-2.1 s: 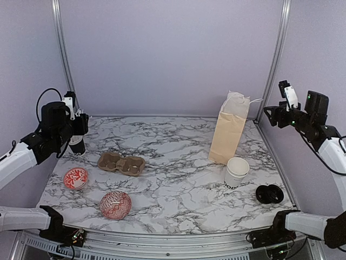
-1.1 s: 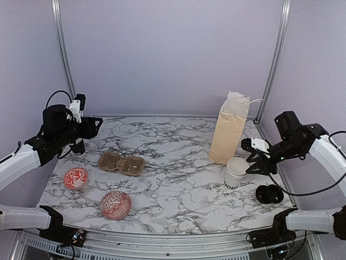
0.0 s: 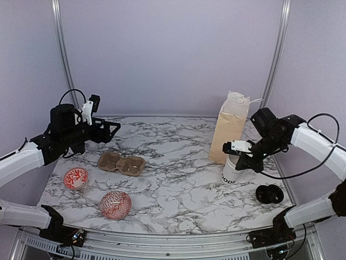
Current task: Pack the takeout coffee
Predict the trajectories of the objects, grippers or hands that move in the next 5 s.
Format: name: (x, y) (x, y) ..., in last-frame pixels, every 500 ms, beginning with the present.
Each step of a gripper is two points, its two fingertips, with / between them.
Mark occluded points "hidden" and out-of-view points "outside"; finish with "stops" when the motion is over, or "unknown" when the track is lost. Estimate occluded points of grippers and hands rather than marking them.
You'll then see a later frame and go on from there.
white paper cup (outer): (233, 169) (220, 156) (220, 158) (218, 161) (211, 165) (204, 169) (201, 166) (201, 162) (202, 161) (205, 160) (208, 159)
white paper cup (inner): (234, 167) (222, 154) (223, 156) (225, 156) (230, 153) (234, 151) (247, 156) (255, 160) stops
robot's left gripper: (105, 122)/(120, 126) (170, 148)/(185, 167) (200, 159)/(211, 177) (210, 170)/(217, 183) (210, 170)/(216, 182) (191, 183)/(197, 194) (190, 174)/(196, 187) (191, 171)/(197, 184) (191, 172)/(197, 184) (197, 171)/(202, 182) (199, 167)/(206, 181)
robot's right gripper: (237, 168)/(237, 167) (230, 154)/(230, 154) (233, 155)/(232, 155) (233, 156)/(233, 156) (233, 153)/(233, 153) (239, 140)/(239, 140) (250, 160)/(250, 160) (256, 159)/(256, 159) (255, 160)/(258, 154) (235, 160)/(231, 144) (220, 158)/(220, 158)

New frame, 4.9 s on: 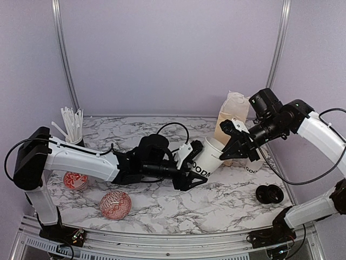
white paper cup (outer): (208, 158) (204, 165) (182, 181) (173, 189) stops
black plastic lid: (275, 194) (275, 194) (275, 194) (275, 194) (275, 194) (275, 194) (275, 194) (275, 194) (273, 190) (272, 187) (270, 179)
robot's left gripper: (200, 168)/(206, 180) (165, 146)/(180, 165) (120, 121)/(143, 134) (112, 119)/(135, 130) (113, 119)/(135, 131) (114, 119)/(136, 132) (113, 117)/(135, 130) (112, 115)/(134, 128) (112, 115)/(134, 128) (113, 116)/(134, 129) (118, 119)/(138, 134)
robot's right gripper: (220, 158)/(220, 157) (211, 167)/(211, 167) (187, 186)/(186, 186) (176, 195)/(176, 195) (189, 186)/(186, 177) (247, 183)/(248, 180) (266, 196)/(268, 189) (270, 198)/(272, 193) (269, 198)/(270, 195) (268, 195)/(270, 192) (269, 190)/(270, 189)

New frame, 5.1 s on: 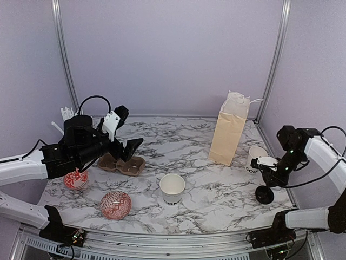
black plastic lid: (269, 177) (245, 141) (227, 130) (224, 131) (223, 131) (219, 134) (215, 137) (201, 152) (174, 180) (169, 181) (170, 181)
robot's left gripper: (124, 123)/(142, 140) (152, 119)/(168, 136) (196, 129)/(208, 149) (212, 128)/(223, 149) (214, 128)/(226, 149) (214, 127)/(227, 148) (215, 128)/(226, 146) (191, 147)/(201, 164) (163, 174)/(172, 190) (158, 176)/(167, 191) (161, 174)/(170, 189)
robot's right gripper: (268, 186)/(268, 184) (241, 155)/(240, 153) (229, 147)/(228, 143) (228, 147)/(226, 143) (228, 146)/(226, 143) (227, 147)/(226, 144) (228, 150)/(223, 141) (228, 152)/(223, 136) (203, 158)/(204, 150) (195, 166)/(196, 161) (194, 169)/(195, 164)

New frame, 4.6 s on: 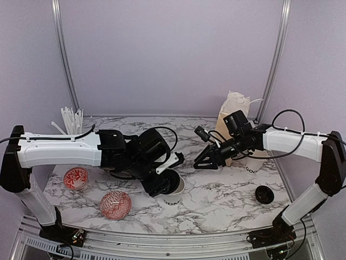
robot's left gripper: (158, 176)/(167, 191) (161, 174)/(170, 189) (163, 176)/(172, 191) (164, 174)/(175, 192) (155, 158)/(172, 172) (151, 169)/(166, 171) (156, 176)/(167, 177) (158, 179)/(167, 179) (162, 179)/(169, 179) (161, 178)/(171, 178) (154, 166)/(166, 167)
robot's right gripper: (194, 167)/(195, 162) (193, 170)/(194, 165) (193, 174)/(193, 169) (190, 178)/(191, 174) (190, 178)/(191, 175) (187, 180)/(189, 179) (186, 181)/(187, 180) (185, 181)/(186, 181) (183, 179)/(184, 179) (181, 177)/(182, 177) (185, 168)/(186, 167)

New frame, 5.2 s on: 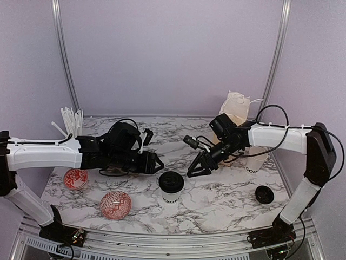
white paper cup (outer): (171, 188) (171, 187) (169, 184) (169, 184) (168, 184) (168, 183) (167, 182) stops
black plastic lid: (171, 182) (171, 181) (169, 178) (169, 178) (168, 178) (168, 177) (167, 176) stops
robot's left gripper: (152, 166)/(163, 166) (150, 174)/(163, 175) (146, 171)/(158, 171) (147, 171)/(157, 170) (156, 171)/(164, 170) (158, 171)/(164, 170) (159, 171)/(164, 170) (155, 168)/(165, 168) (151, 147)/(166, 152) (156, 147)/(170, 163) (160, 161)/(172, 176)
robot's right gripper: (188, 176)/(189, 171) (183, 181)/(185, 175) (185, 164)/(188, 160) (185, 185)/(186, 180) (180, 186)/(181, 185) (179, 184)/(181, 185) (179, 183)/(181, 185) (178, 177)/(180, 176) (190, 158)/(190, 150) (232, 159)/(232, 146) (235, 159)/(236, 145)

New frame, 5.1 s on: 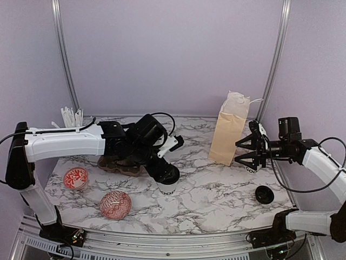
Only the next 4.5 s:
white paper cup (outer): (167, 180) (167, 180) (168, 179) (165, 173) (154, 159) (144, 145) (139, 139) stops
black plastic lid: (167, 174) (167, 174) (168, 173) (165, 166) (154, 152) (143, 138) (138, 132) stops
robot's left gripper: (161, 161)/(173, 176) (163, 165)/(174, 179) (165, 165)/(175, 179) (164, 154)/(174, 167) (140, 126)/(153, 133) (132, 127)/(147, 134) (128, 114)/(146, 120) (129, 117)/(147, 122) (135, 119)/(152, 124) (135, 118)/(152, 125)
robot's right gripper: (235, 159)/(236, 144) (235, 160)/(236, 145) (235, 160)/(236, 145) (235, 160)/(236, 145) (235, 160)/(236, 145) (235, 161)/(236, 146) (241, 155)/(246, 144) (250, 159)/(256, 151) (252, 160)/(256, 154) (253, 161)/(254, 160)

